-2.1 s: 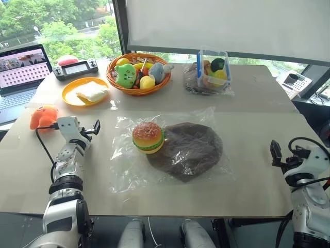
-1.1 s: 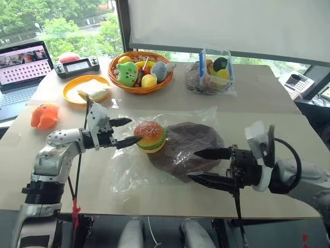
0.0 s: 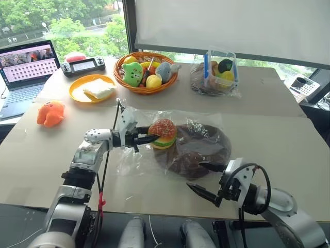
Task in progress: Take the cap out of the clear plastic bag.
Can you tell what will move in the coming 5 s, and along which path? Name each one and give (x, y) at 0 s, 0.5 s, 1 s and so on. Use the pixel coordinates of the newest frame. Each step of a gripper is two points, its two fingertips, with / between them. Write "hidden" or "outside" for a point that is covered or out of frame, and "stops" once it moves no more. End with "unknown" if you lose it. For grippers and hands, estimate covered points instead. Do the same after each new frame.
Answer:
toy hamburger: (162, 134) (150, 111) (108, 87) (92, 89) hidden hidden (98, 107) (103, 101) (108, 97) stops
brown cap: (193, 150) (188, 147) (188, 147) (188, 147) (187, 146) (184, 145) (181, 144) (180, 144) (180, 144) (180, 143) (183, 143)
clear plastic bag: (176, 145) (169, 143) (169, 140) (170, 140) (169, 140) (166, 140) (163, 141) (163, 141) (163, 141) (164, 141) (168, 144)
left gripper: (159, 137)/(154, 128) (145, 116)/(140, 112) (113, 85)/(100, 84) (104, 79)/(86, 80) (109, 94)/(93, 89) (96, 138)/(84, 127) (82, 181)/(75, 165) (88, 189)/(80, 170) (95, 199)/(85, 178) (99, 200)/(89, 178) (104, 194)/(94, 173)
right gripper: (186, 183)/(198, 163) (186, 182)/(198, 163) (187, 181)/(200, 162) (188, 180)/(202, 162) (179, 179)/(191, 161) (152, 178)/(161, 158) (125, 177)/(132, 156) (119, 176)/(128, 158) (122, 175)/(131, 159) (125, 171)/(131, 161) (140, 174)/(142, 171)

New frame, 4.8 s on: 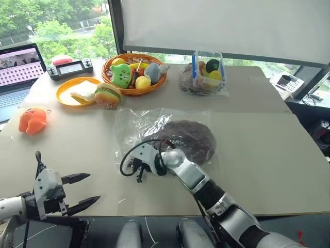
toy hamburger: (109, 95) (109, 95) (111, 94) (112, 94) (115, 93) (118, 91) stops
brown cap: (179, 143) (189, 143) (208, 138) (223, 135) (224, 135) (227, 135) (227, 135) (227, 135) (225, 134) (205, 130) (190, 132)
clear plastic bag: (166, 141) (173, 147) (195, 143) (212, 139) (212, 139) (216, 141) (217, 141) (219, 140) (216, 139) (197, 136) (187, 140)
left gripper: (101, 196)/(91, 175) (108, 191)/(99, 170) (115, 187)/(107, 166) (121, 182)/(114, 162) (126, 176)/(120, 155) (142, 146)/(138, 123) (157, 144)/(153, 123) (171, 141)/(169, 122) (171, 132)/(170, 125) (153, 138)/(152, 136) (161, 162)/(160, 159)
right gripper: (127, 166)/(129, 163) (160, 186)/(161, 183) (188, 181)/(189, 178) (209, 177)/(209, 175) (219, 183)/(224, 157) (176, 154)/(186, 137) (179, 163)/(191, 148) (182, 173)/(196, 158) (188, 177)/(202, 162) (192, 178)/(206, 162) (209, 174)/(221, 157)

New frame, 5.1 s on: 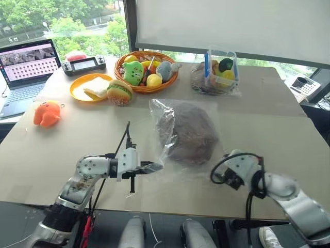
brown cap: (187, 133) (186, 124) (186, 119) (181, 114) (175, 109) (175, 112) (180, 120) (185, 126) (193, 129) (198, 129) (199, 133)
clear plastic bag: (186, 141) (193, 129) (193, 125) (187, 120) (181, 114) (180, 117) (184, 125) (188, 130) (190, 134) (202, 134) (204, 138)
left gripper: (163, 167)/(162, 165) (182, 151)/(181, 148) (181, 144)/(180, 141) (181, 144)/(180, 141) (181, 145)/(180, 141) (179, 145)/(178, 142) (180, 146)/(179, 143) (180, 148)/(179, 144) (181, 150)/(180, 146) (183, 152)/(182, 149) (183, 155)/(181, 152)
right gripper: (213, 173)/(225, 156) (213, 160)/(228, 143) (193, 167)/(207, 153) (188, 158)/(201, 143) (183, 148)/(196, 132) (186, 150)/(197, 136) (196, 156)/(202, 148) (204, 158)/(206, 155) (208, 157)/(210, 155) (208, 159)/(211, 157) (209, 165)/(212, 164)

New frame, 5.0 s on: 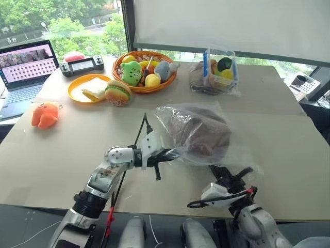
brown cap: (199, 133) (201, 136) (201, 131) (199, 132) (209, 150) (223, 153) (209, 150) (205, 146) (203, 144) (201, 141) (200, 138)
clear plastic bag: (204, 138) (200, 137) (204, 141) (201, 136) (214, 156) (222, 154) (209, 156) (205, 150) (202, 150) (200, 148) (199, 145)
left gripper: (183, 155)/(181, 152) (183, 154)/(182, 152) (198, 137)/(197, 134) (196, 138)/(195, 135) (197, 143)/(196, 140) (196, 142)/(195, 139) (193, 144)/(192, 141) (192, 147)/(191, 144) stops
right gripper: (209, 165)/(212, 164) (204, 168)/(207, 166) (206, 160)/(209, 157) (211, 146)/(214, 142) (216, 164)/(218, 161) (233, 132)/(235, 129) (217, 162)/(221, 158) (221, 173)/(230, 165) (211, 176)/(229, 161) (201, 169)/(219, 157) (195, 163)/(209, 154)

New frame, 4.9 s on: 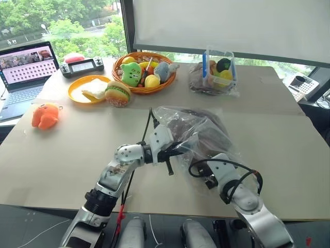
brown cap: (200, 138) (201, 138) (200, 138) (202, 141) (204, 143) (212, 141) (235, 114) (257, 87) (264, 81) (260, 95) (247, 117)
clear plastic bag: (199, 145) (200, 145) (200, 144) (201, 144) (203, 145) (201, 145) (208, 145) (214, 145) (208, 136) (194, 127) (185, 127)
left gripper: (192, 147)/(191, 144) (192, 147)/(191, 144) (192, 147)/(191, 144) (192, 148)/(191, 145) (193, 149)/(192, 146) (193, 150)/(192, 147) (192, 147)/(191, 145) (190, 145)/(189, 143) (182, 140)/(181, 139) (172, 131)/(172, 134) (165, 134)/(164, 141)
right gripper: (194, 163)/(210, 154) (196, 164)/(207, 156) (205, 166)/(208, 163) (214, 164)/(217, 161) (223, 162)/(226, 160) (234, 153)/(237, 150) (268, 122)/(272, 120) (302, 90)/(307, 89) (295, 83)/(301, 81) (260, 101)/(267, 97) (233, 133)/(243, 126)

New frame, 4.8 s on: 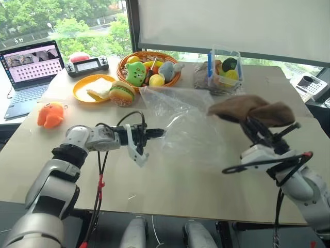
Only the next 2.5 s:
brown cap: (252, 111) (241, 127) (237, 133) (240, 131) (240, 134) (243, 134)
clear plastic bag: (187, 124) (183, 132) (183, 137) stops
left gripper: (166, 131)/(165, 134) (165, 139)/(163, 151) (158, 159)/(155, 159) (132, 159)/(123, 143) (106, 127)/(87, 126) (105, 126)/(84, 127)
right gripper: (240, 120)/(247, 116) (223, 153)/(236, 140) (225, 161)/(244, 149) (248, 144)/(268, 140) (259, 143)/(280, 143) (268, 142)/(294, 146)

